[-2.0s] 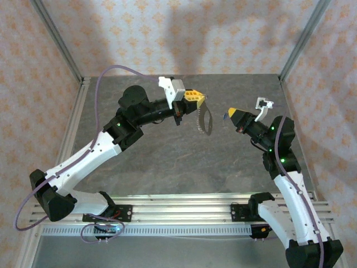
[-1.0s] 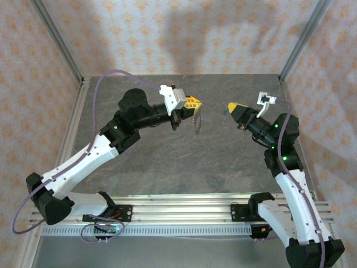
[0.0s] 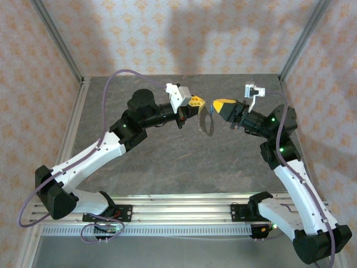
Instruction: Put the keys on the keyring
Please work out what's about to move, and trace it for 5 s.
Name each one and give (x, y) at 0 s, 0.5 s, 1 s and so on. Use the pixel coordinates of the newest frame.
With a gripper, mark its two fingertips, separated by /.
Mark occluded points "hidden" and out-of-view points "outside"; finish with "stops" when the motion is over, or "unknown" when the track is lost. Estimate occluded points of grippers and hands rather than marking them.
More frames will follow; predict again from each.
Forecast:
keyring with grey metal plate: (206, 119) (201, 119) (205, 118) (204, 118) (201, 118) (202, 118) (204, 118) (204, 117) (202, 115) (205, 108) (202, 104)
key with blue tag: (211, 108) (208, 107) (208, 107) (208, 107) (207, 107) (207, 106) (208, 106) (208, 105) (207, 105) (207, 100) (205, 95)
robot's left gripper: (204, 101)/(204, 101) (204, 101)/(204, 101) (204, 101)/(204, 101) (204, 101)/(204, 101) (204, 101)/(204, 101) (204, 101)/(204, 101) (204, 101)/(204, 101) (204, 100)/(204, 100) (204, 97)/(204, 97) (204, 89)/(204, 89) (201, 85)/(201, 85)
robot's right gripper: (215, 102)/(215, 102) (212, 102)/(212, 102) (210, 101)/(210, 101) (210, 98)/(210, 98) (210, 97)/(210, 97) (210, 100)/(210, 100) (211, 99)/(211, 99) (211, 100)/(211, 100) (209, 101)/(209, 101) (210, 95)/(210, 95) (208, 89)/(208, 89)

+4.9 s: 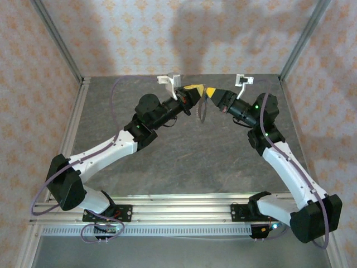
keyring with grey metal plate: (202, 105) (200, 102) (201, 100) (200, 98) (199, 96) (198, 96) (197, 97) stops
robot's left gripper: (201, 86)/(201, 86) (200, 82)/(200, 82) (201, 81)/(201, 81) (200, 79)/(200, 79) (199, 79)/(199, 79) (199, 79)/(199, 79) (199, 80)/(199, 80) (198, 79)/(198, 79) (196, 80)/(196, 80) stops
robot's right gripper: (208, 90)/(208, 90) (209, 84)/(209, 84) (209, 86)/(209, 86) (206, 86)/(206, 86) (203, 86)/(203, 86) (202, 86)/(202, 86) (210, 90)/(211, 92) (215, 84)/(216, 88) (206, 76)/(207, 80) (201, 78)/(202, 81) (201, 80)/(201, 81)

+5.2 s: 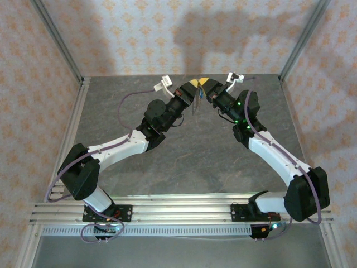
keyring with grey metal plate: (196, 98) (195, 99) (194, 98) (194, 96) (194, 94) stops
key with blue tag: (201, 93) (200, 93) (199, 92) (199, 89) (200, 86) (199, 84) stops
robot's left gripper: (195, 81)/(195, 81) (195, 80)/(195, 80) (193, 82)/(194, 81) (183, 81)/(188, 77) (174, 68)/(181, 63) (185, 71)/(191, 67) (188, 73)/(193, 70) (190, 72)/(193, 70) (192, 72)/(194, 71) (194, 74)/(196, 73) (195, 74)/(195, 74)
robot's right gripper: (201, 80)/(201, 81) (200, 80)/(200, 80) (199, 81)/(199, 81) (200, 81)/(200, 81) (204, 75)/(204, 75) (197, 72)/(197, 72) stops

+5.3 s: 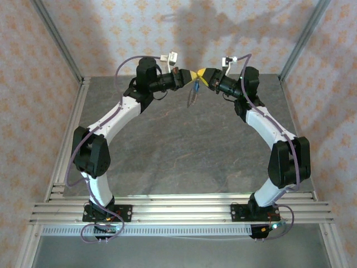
keyring with grey metal plate: (192, 93) (196, 95) (204, 96) (209, 97) (202, 97) (198, 94) (198, 94) (198, 94) (200, 94) (199, 91) (197, 88)
key with blue tag: (197, 86) (199, 89) (204, 89) (210, 90) (209, 91) (208, 90) (207, 88) (205, 87) (205, 89) (204, 86) (202, 83)
robot's left gripper: (195, 75)/(195, 75) (196, 79)/(196, 79) (200, 79)/(200, 79) (206, 80)/(206, 80) (206, 80)/(206, 80) (206, 80)/(206, 80) (205, 79)/(205, 79) (204, 79)/(204, 79) (202, 77)/(202, 77) (200, 76)/(200, 76) (198, 71)/(198, 71)
robot's right gripper: (199, 72)/(199, 73) (216, 79)/(217, 82) (213, 83)/(214, 86) (211, 81)/(212, 83) (211, 85)/(211, 86) (211, 85)/(211, 85) (206, 87)/(206, 87) (200, 92)/(200, 92) (226, 87)/(227, 91) (220, 73)/(220, 78) (209, 72)/(209, 76)

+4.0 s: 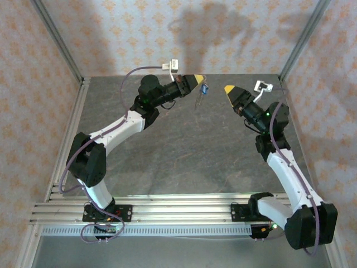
keyring with grey metal plate: (200, 94) (199, 91) (197, 88) (196, 85) (195, 85) (193, 85) (191, 85) (190, 85) (188, 85) (187, 84) (192, 88)
key with blue tag: (205, 89) (204, 86) (202, 83) (201, 80) (201, 78) (197, 78) (195, 79) (195, 79) (194, 79) (192, 79) (197, 83)
robot's left gripper: (202, 77)/(202, 77) (200, 76)/(200, 76) (198, 71)/(198, 71) (197, 70)/(197, 70) (196, 69)/(196, 69) (194, 67)/(194, 67) (193, 68)/(193, 68) (192, 67)/(192, 67) (190, 68)/(190, 68) (190, 68)/(190, 68) (200, 76)/(200, 76)
robot's right gripper: (226, 87)/(227, 91) (220, 73)/(220, 77) (209, 72)/(208, 76) (204, 72)/(203, 75) (203, 71)/(203, 71) (198, 72)/(198, 72) (197, 73)/(197, 73) (195, 73)/(195, 73) (192, 74)/(192, 74) (192, 74)/(192, 74) (207, 84)/(207, 87)

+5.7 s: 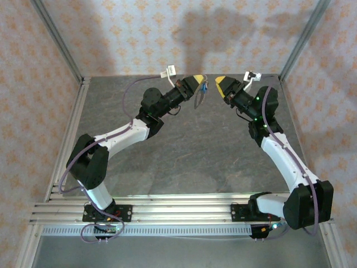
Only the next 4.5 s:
keyring with grey metal plate: (200, 93) (200, 94) (200, 96) (201, 97) (205, 97) (203, 97) (206, 96) (204, 94) stops
robot's left gripper: (202, 77)/(202, 77) (202, 77)/(202, 77) (201, 77)/(201, 77) (201, 76)/(201, 76) (201, 76)/(201, 76) (201, 77)/(201, 77) (193, 73)/(196, 70) (191, 69)/(193, 68) (201, 78)/(203, 77) (200, 76)/(203, 74)
robot's right gripper: (217, 79)/(218, 83) (209, 73)/(210, 77) (206, 74)/(206, 76) (204, 74)/(205, 76) (204, 75)/(204, 75) (205, 77)/(205, 77) (210, 78)/(210, 78) (206, 76)/(206, 76) stops

